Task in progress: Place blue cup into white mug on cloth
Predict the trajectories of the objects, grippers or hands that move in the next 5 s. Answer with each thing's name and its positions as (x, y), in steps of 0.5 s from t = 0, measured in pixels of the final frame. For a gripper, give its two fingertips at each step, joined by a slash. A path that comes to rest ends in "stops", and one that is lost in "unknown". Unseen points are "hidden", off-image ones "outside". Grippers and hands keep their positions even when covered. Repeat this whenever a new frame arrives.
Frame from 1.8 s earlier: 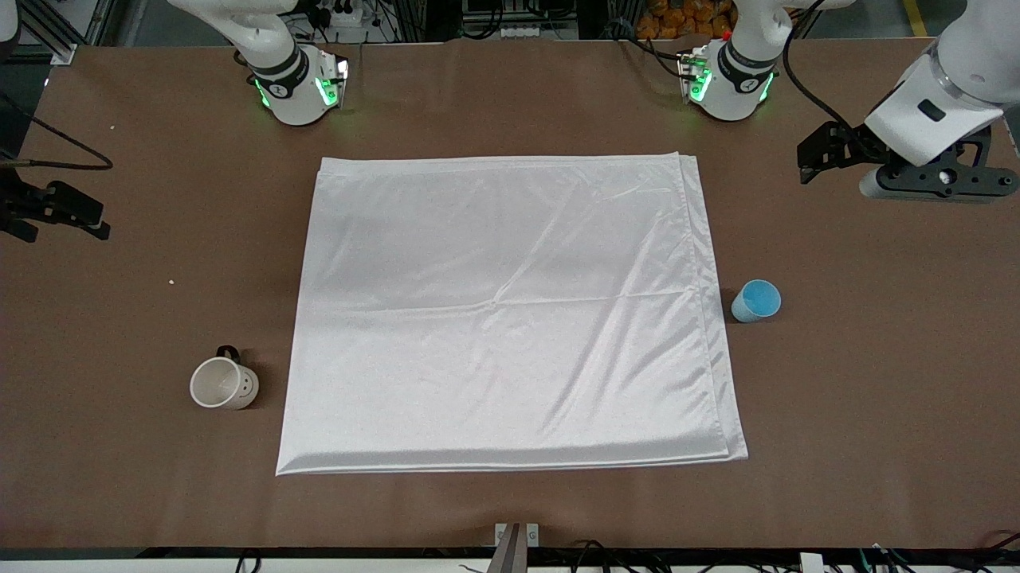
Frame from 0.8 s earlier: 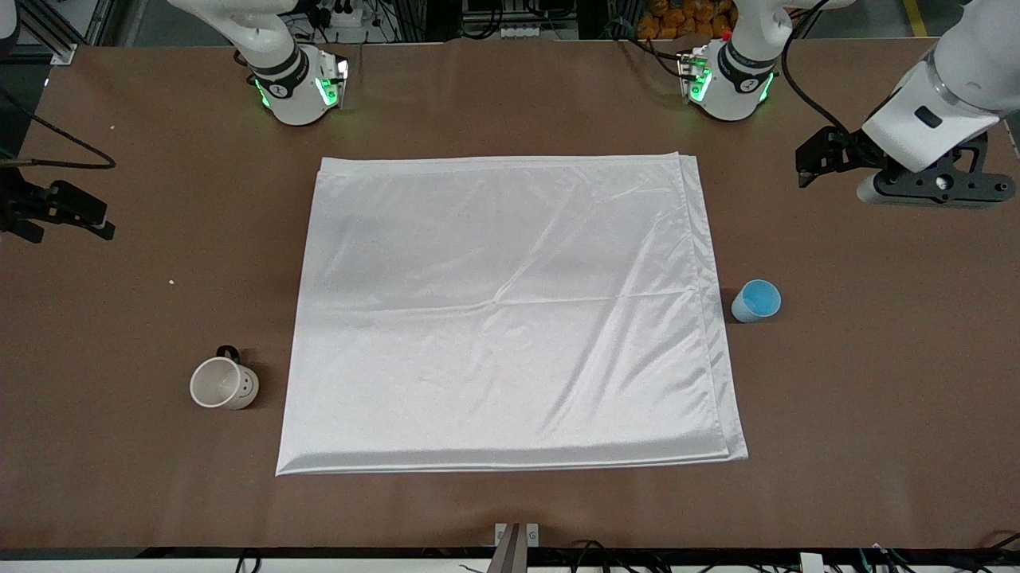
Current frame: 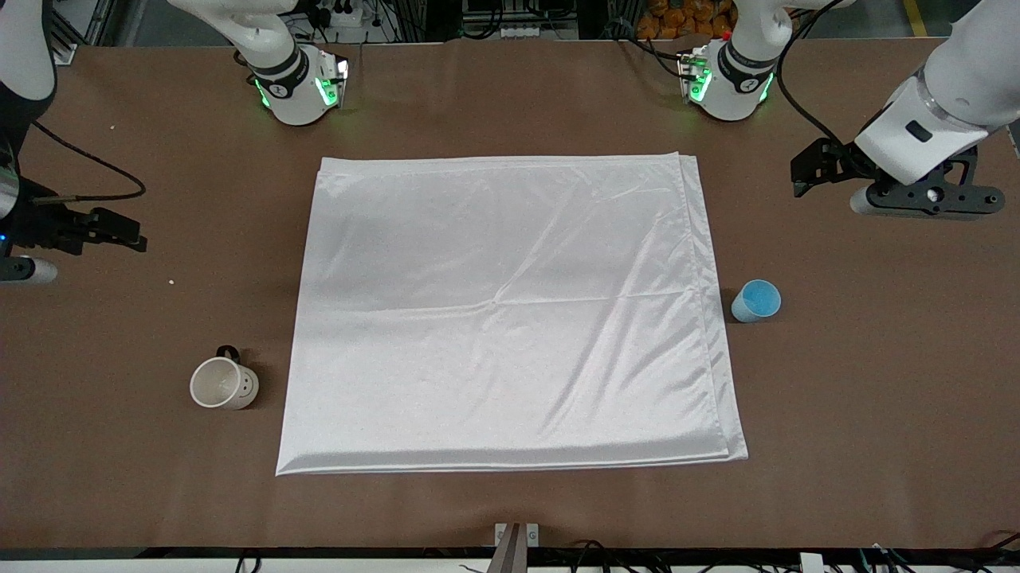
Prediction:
white mug: (225, 380) (225, 380) (225, 380) (225, 380) (225, 380) (229, 382) (229, 388) (276, 393) (381, 368) (480, 314) (509, 308)
robot's left gripper: (798, 193)/(866, 197) (778, 224)/(840, 227) (747, 262)/(802, 266) (729, 280)/(779, 285) (721, 289)/(768, 294) (716, 294)/(761, 298) (721, 296)/(764, 299) (724, 297)/(755, 299) (738, 299)/(740, 299) (741, 305)/(743, 305) (755, 306)/(757, 306)
robot's right gripper: (85, 249)/(143, 246) (150, 294)/(201, 291) (191, 316)/(237, 313) (208, 336)/(252, 334) (220, 345)/(256, 343) (224, 355)/(241, 354) (228, 361)/(236, 360) (276, 362)/(285, 361) (381, 333)/(390, 334) (477, 283)/(485, 282) (509, 277)/(517, 276)

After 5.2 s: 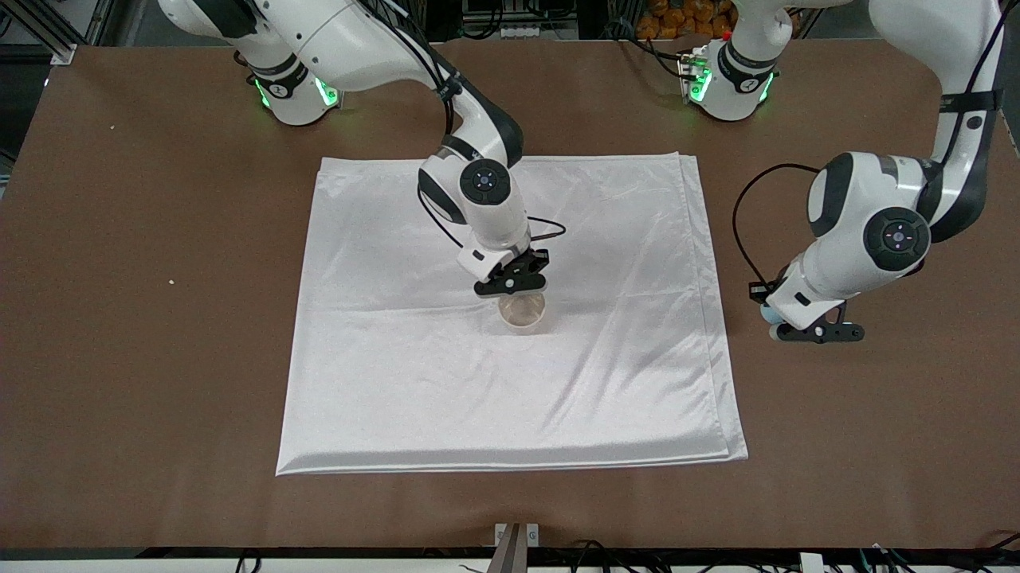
blue cup: (779, 310) (811, 291) (790, 258) (696, 244) (612, 249) (562, 272) (529, 299) (526, 304) (520, 312) stops
robot's left gripper: (767, 302)/(769, 302) (797, 279)/(799, 279) (774, 244)/(776, 245) (687, 223)/(690, 223) (592, 230)/(594, 231) (532, 261)/(533, 263) (514, 287)/(516, 288) (513, 290)/(514, 291) (502, 285)/(523, 301) (520, 270)/(562, 298) (621, 221)/(682, 243)
robot's right gripper: (515, 279)/(524, 278) (503, 285)/(537, 281) (456, 271)/(506, 268) (349, 263)/(407, 260) (171, 255)/(236, 257) (86, 273)/(150, 280) (71, 281)/(133, 290) (79, 273)/(140, 282) (81, 264)/(142, 273) stops

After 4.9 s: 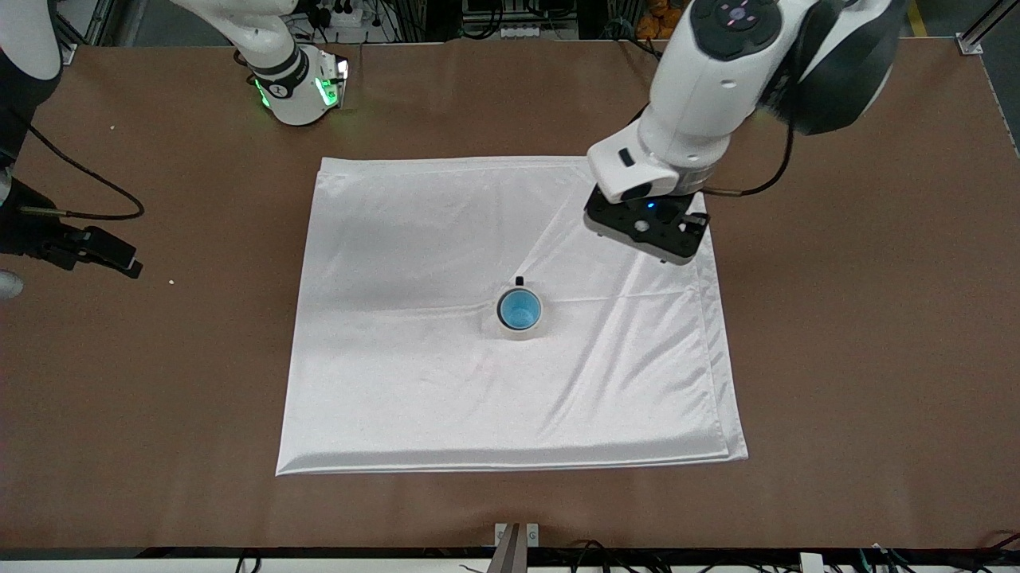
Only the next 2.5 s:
robot's left gripper: (603, 233)/(661, 257) (685, 184)/(751, 201) (722, 175)/(788, 187) (739, 182)/(805, 192) (772, 190)/(837, 199) (786, 193)/(852, 202)

